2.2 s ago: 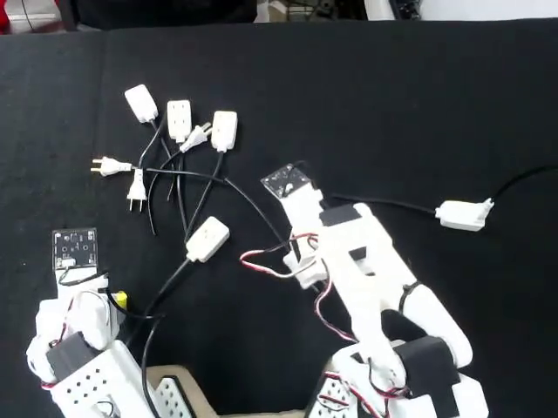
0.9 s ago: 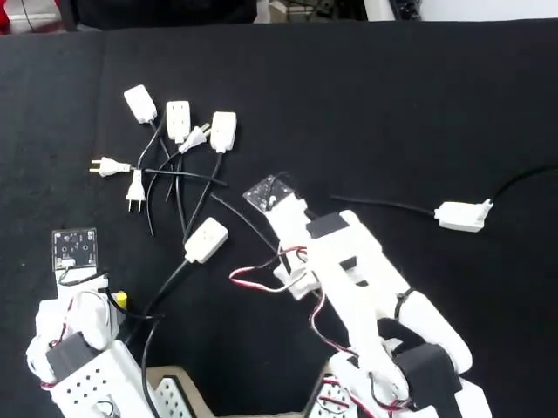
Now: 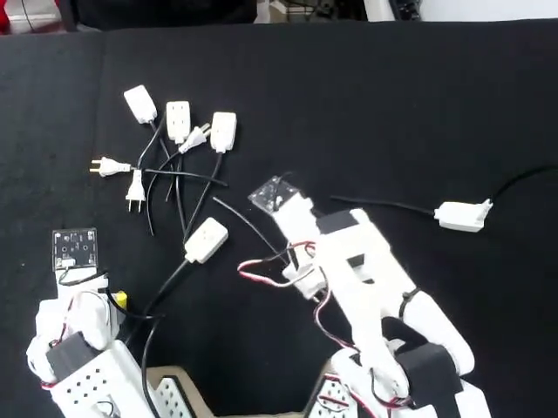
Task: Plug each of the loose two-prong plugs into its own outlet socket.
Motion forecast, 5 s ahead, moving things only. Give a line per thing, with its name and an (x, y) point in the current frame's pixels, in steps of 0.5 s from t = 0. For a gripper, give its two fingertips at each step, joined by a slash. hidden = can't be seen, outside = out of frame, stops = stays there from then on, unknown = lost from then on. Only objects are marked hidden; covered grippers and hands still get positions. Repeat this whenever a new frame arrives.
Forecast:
white two-prong plug with black cord: (304, 286) (303, 288) (303, 292) (302, 295) (302, 296) hidden hidden hidden (281, 270) (300, 234) (318, 199)
left gripper: (119, 300)/(98, 303) (119, 300)/(98, 303) (119, 300)/(98, 303) (119, 300)/(98, 303) (119, 300)/(98, 303) (119, 300)/(98, 303) (119, 300)/(98, 303) (119, 300)/(98, 303) (122, 299)/(99, 301) (139, 291)/(111, 289) (155, 282)/(122, 277)
right gripper: (306, 295)/(323, 280) (303, 297)/(321, 283) (301, 301)/(318, 286) (300, 305)/(317, 289) (299, 310)/(316, 294) (298, 317)/(314, 300) (295, 310)/(311, 294) (292, 306)/(306, 293) (281, 282)/(295, 271) (295, 242)/(311, 237) (309, 202)/(327, 203)

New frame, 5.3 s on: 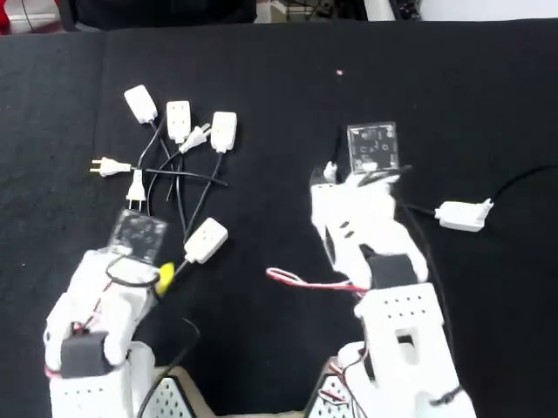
white two-prong plug with black cord: (330, 175) (338, 183) (341, 188) stops
white outlet socket with black cord: (207, 240) (207, 241) (210, 243) (210, 239) (197, 234) (186, 241) (194, 252) (202, 263) (211, 272) (213, 274) (206, 275)
left gripper: (167, 276)/(130, 269) (213, 263)/(170, 239) (226, 266)/(189, 239) (220, 255)/(193, 235) (204, 251)/(180, 231) (191, 255)/(168, 235) (199, 259)/(174, 240) (207, 263)/(180, 245) (216, 276)/(189, 257) (221, 290)/(194, 270) (217, 286)/(192, 267)
right gripper: (318, 176)/(337, 180) (325, 181)/(344, 187) (328, 186)/(347, 191) stops

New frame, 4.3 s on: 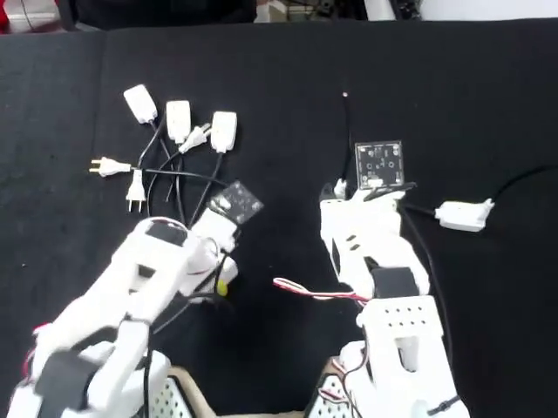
white two-prong plug with black cord: (340, 191) (340, 191) (340, 191) (340, 191) (340, 191) (340, 191) (340, 191) (312, 206) (249, 234) (221, 258) (223, 256)
white outlet socket with black cord: (216, 274) (209, 275) (201, 275) (181, 265) (198, 261) (209, 275) (213, 278) stops
left gripper: (223, 292)/(195, 272) (219, 287)/(193, 268) (214, 283)/(191, 265) (193, 270)/(170, 253) (199, 280)/(176, 261) (218, 294)/(194, 273) (214, 288)/(188, 270) (177, 281)/(147, 268) (155, 289)/(129, 281) (146, 292)/(122, 286) (146, 292)/(122, 286)
right gripper: (327, 189)/(346, 194) (327, 189)/(346, 194) (327, 189)/(346, 194) (327, 189)/(346, 194) (327, 189)/(346, 194) (327, 189)/(346, 194) (327, 189)/(346, 194) (300, 206)/(319, 209) (236, 234)/(256, 235) (209, 258)/(228, 258) (211, 256)/(230, 256)

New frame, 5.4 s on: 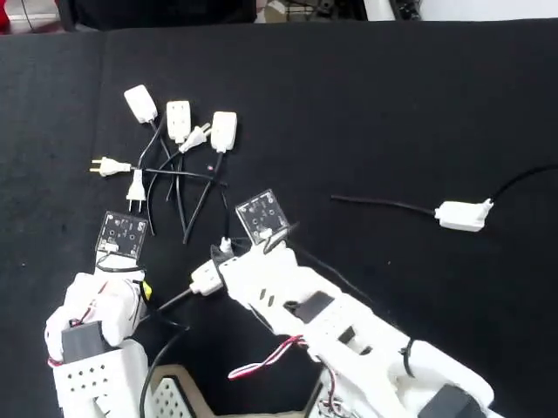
white two-prong plug with black cord: (226, 250) (222, 255) (219, 259) (222, 260) (221, 262) (219, 266) (216, 267) (207, 260) (198, 253) (188, 248) (178, 245)
white outlet socket with black cord: (214, 274) (212, 278) (210, 280) (210, 280) (209, 282) (208, 285) stops
left gripper: (146, 292)/(122, 286) (147, 292)/(123, 286) (147, 293)/(123, 286) (147, 293)/(123, 286) (148, 293)/(123, 287) (149, 293)/(124, 287) (148, 294)/(124, 288) (147, 294)/(122, 288) (145, 294)/(121, 289) (140, 295)/(116, 291) (131, 297)/(108, 294)
right gripper: (214, 251)/(233, 250) (210, 256)/(229, 254) (207, 261)/(226, 258) (211, 266)/(229, 259) (213, 270)/(229, 261) (212, 275)/(227, 265) (211, 274)/(225, 264) (207, 267)/(219, 256) (203, 260)/(213, 249) (194, 256)/(203, 244) (183, 254)/(192, 242)

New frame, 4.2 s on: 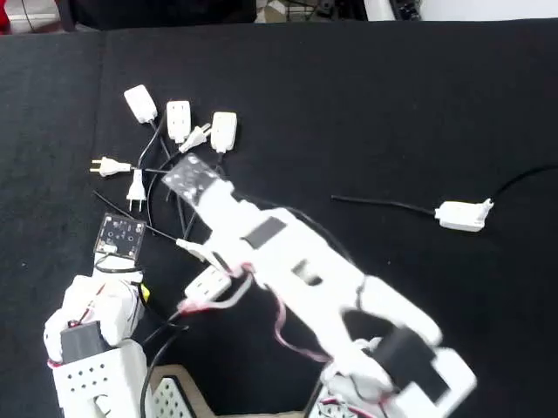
white two-prong plug with black cord: (194, 250) (184, 247) (173, 244) (171, 242) (196, 222) (240, 208) (259, 242) (270, 259) (276, 263) stops
left gripper: (145, 294)/(120, 289) (136, 296)/(113, 292) (127, 297)/(105, 296) (125, 297)/(103, 297) (126, 297)/(104, 296) (127, 297)/(105, 296) (130, 298)/(107, 295) stops
right gripper: (201, 257)/(210, 246) (190, 255)/(199, 243) (178, 253)/(188, 240) (175, 252)/(184, 239) (200, 234)/(211, 221) (243, 221)/(255, 210) (261, 254)/(273, 243) (269, 268)/(282, 256) (272, 269)/(285, 256) stops

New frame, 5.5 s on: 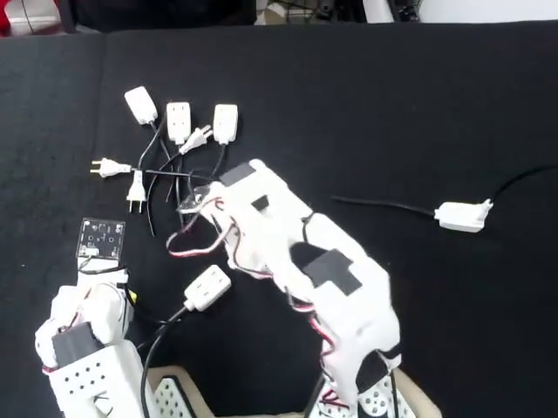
white two-prong plug with black cord: hidden hidden hidden hidden hidden hidden (232, 218) (227, 246) (217, 274) stops
right gripper: (258, 274)/(277, 257) (256, 265)/(276, 249) (256, 268)/(272, 254) (258, 270)/(273, 257) (250, 258)/(265, 246) (235, 237)/(251, 228) (222, 225)/(240, 218) (216, 253)/(235, 248) (204, 276)/(224, 274) stops

